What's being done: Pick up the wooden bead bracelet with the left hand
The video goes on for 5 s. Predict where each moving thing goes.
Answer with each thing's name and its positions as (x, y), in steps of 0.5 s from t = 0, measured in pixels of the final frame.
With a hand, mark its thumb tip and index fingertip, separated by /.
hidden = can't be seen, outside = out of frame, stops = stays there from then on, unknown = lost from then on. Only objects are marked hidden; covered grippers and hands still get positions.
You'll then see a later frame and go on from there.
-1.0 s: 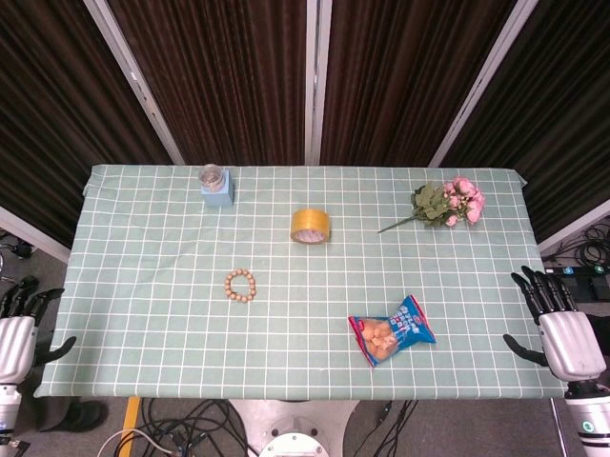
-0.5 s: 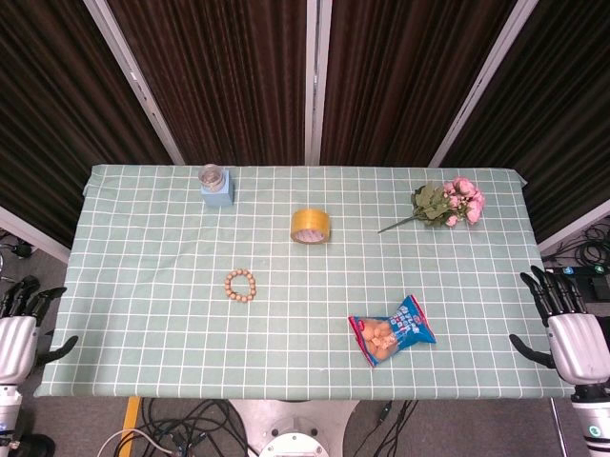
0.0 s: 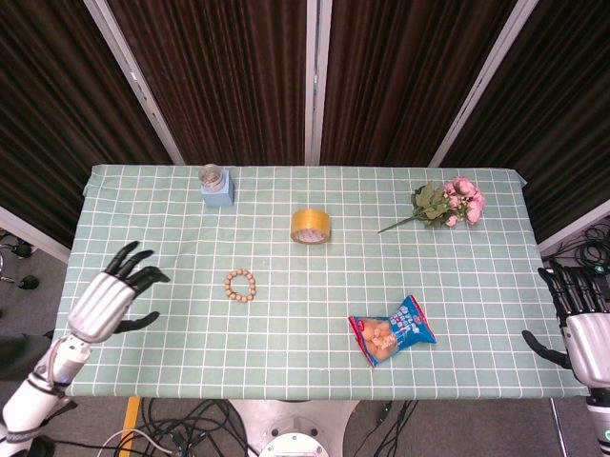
wooden bead bracelet: (240, 286) (240, 286) (240, 286) (240, 286) (240, 286) (242, 289) (243, 290) (242, 285) (237, 277) (229, 271) (224, 271)
left hand: (158, 313)/(170, 280) (225, 316)/(246, 291) (235, 308)/(256, 285) (233, 304)/(252, 283) (236, 299)/(246, 286) (237, 300)/(240, 293) (241, 289)/(246, 283) (234, 277)/(240, 289) (234, 269)/(237, 285) (234, 268)/(232, 282) (229, 268)/(226, 283)
right hand: (522, 331)/(539, 269) (526, 331)/(543, 269) (525, 331)/(540, 269) (528, 332)/(544, 269) stops

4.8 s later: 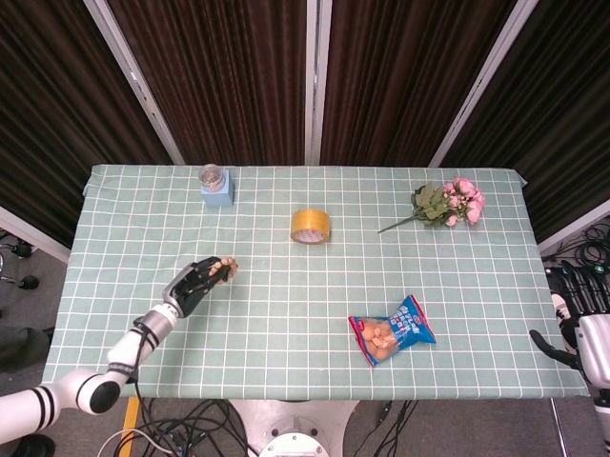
wooden bead bracelet: (223, 269) (225, 274) (225, 277) (226, 279) (230, 284) (231, 285) (233, 285) (233, 284) (235, 281) (236, 275) (243, 274)
left hand: (229, 267)/(226, 280) (228, 270)/(225, 287) (227, 274)/(225, 293) (230, 266)/(226, 298) (232, 269)/(228, 303) (231, 277)/(229, 304) (233, 274)/(229, 304) (232, 271)/(231, 301) (233, 267)/(235, 297) (233, 262)/(240, 290) (231, 277)/(240, 273)

